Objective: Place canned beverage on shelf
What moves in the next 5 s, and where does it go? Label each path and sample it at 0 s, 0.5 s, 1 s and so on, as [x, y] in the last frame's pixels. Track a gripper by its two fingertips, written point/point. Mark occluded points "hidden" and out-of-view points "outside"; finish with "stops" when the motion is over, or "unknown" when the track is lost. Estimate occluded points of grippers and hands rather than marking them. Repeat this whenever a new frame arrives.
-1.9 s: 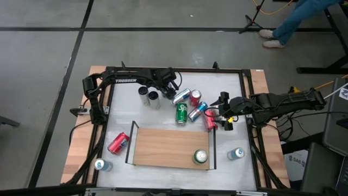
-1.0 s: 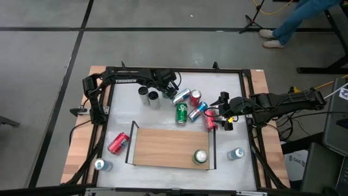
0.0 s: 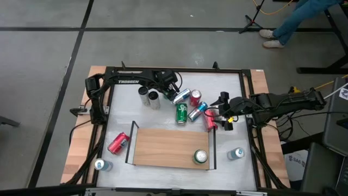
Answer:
green soda can: [167, 91] [167, 91] [172, 87] [174, 104] [175, 121] [179, 140] [183, 152] [184, 154] [184, 155] stops
robot's left gripper: [165, 86]/[172, 93] [166, 86]/[172, 92] [171, 79]/[177, 86] [178, 86]/[183, 95] [178, 119]/[183, 129] [181, 145]/[185, 156] [182, 147]/[185, 159] [182, 146]/[185, 158] [183, 149]/[186, 161] stops

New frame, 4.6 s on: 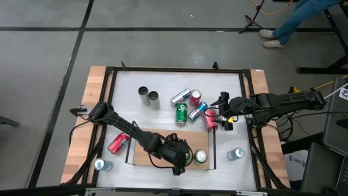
green soda can: [185, 156] [186, 157] [186, 157] [186, 156] [185, 151] [185, 146] [185, 149] [185, 150] [185, 151] [187, 154] [187, 156]
robot's left gripper: [183, 148]/[187, 161] [184, 148]/[187, 162] [185, 148]/[188, 163] [185, 149]/[189, 163] [187, 144]/[191, 158] [189, 141]/[193, 154] [192, 139]/[195, 153] [174, 119]/[180, 132] [176, 124]/[182, 138] [180, 131]/[185, 145] [181, 132]/[186, 147]

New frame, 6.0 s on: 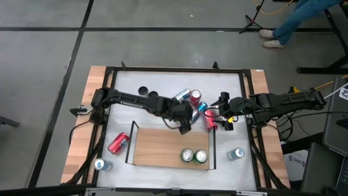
robot's left gripper: [183, 110]/[189, 122] [181, 95]/[189, 105] [185, 85]/[192, 95] [185, 80]/[190, 91] [186, 83]/[191, 94] [186, 84]/[191, 96] [183, 85]/[188, 96] [175, 77]/[180, 90] [171, 73]/[177, 85] [171, 80]/[176, 91] [174, 83]/[179, 95]
robot's right gripper: [212, 121]/[211, 106] [211, 116]/[211, 102] [205, 110]/[206, 95] [203, 98]/[205, 84] [197, 100]/[198, 88] [194, 101]/[195, 89] stops

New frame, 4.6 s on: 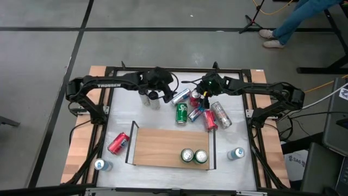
red soda can: [195, 98] [195, 98] [195, 98] [195, 98] [195, 98] [198, 93] [202, 87] stops
robot's right gripper: [194, 100]/[195, 90] [194, 100]/[195, 90] [194, 102]/[195, 90] [194, 102]/[195, 90] [193, 99]/[195, 91] [198, 86]/[205, 81] [199, 86]/[208, 81] [198, 86]/[208, 81] [197, 85]/[207, 78] [201, 87]/[204, 73] [206, 87]/[205, 74]

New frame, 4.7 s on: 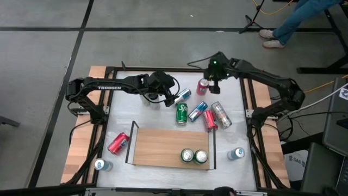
red soda can: [202, 87] [202, 87] [202, 87] [202, 87] [202, 87] [202, 87] [200, 88] [198, 89] [197, 93] [196, 101] [195, 116]
robot's right gripper: [205, 88]/[205, 74] [205, 88]/[204, 75] [204, 91]/[202, 79] [204, 91]/[202, 79] [205, 89]/[204, 77] [205, 90]/[203, 80] [202, 91]/[203, 83] [197, 93]/[201, 85] [197, 94]/[201, 86] [197, 105]/[199, 96] [197, 119]/[198, 109]

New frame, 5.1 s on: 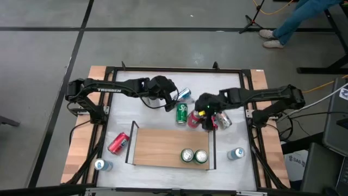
red soda can: [195, 119] [197, 129] [197, 136] stops
robot's left gripper: [176, 89]/[180, 101] [182, 97]/[185, 110] [188, 106]/[190, 120] [192, 112]/[194, 126] [194, 113]/[195, 126] [194, 113]/[195, 126] [194, 113]/[195, 126] [194, 113]/[195, 126] [194, 113]/[195, 126] [195, 115]/[196, 129] [195, 116]/[196, 130]
robot's right gripper: [197, 123]/[198, 112] [199, 132]/[199, 121] [199, 139]/[199, 128] [199, 140]/[198, 129] [199, 140]/[198, 129] [199, 140]/[198, 129] [199, 140]/[198, 129] [198, 141]/[198, 128] [199, 142]/[198, 127] [199, 140]/[198, 125] [197, 132]/[198, 116]

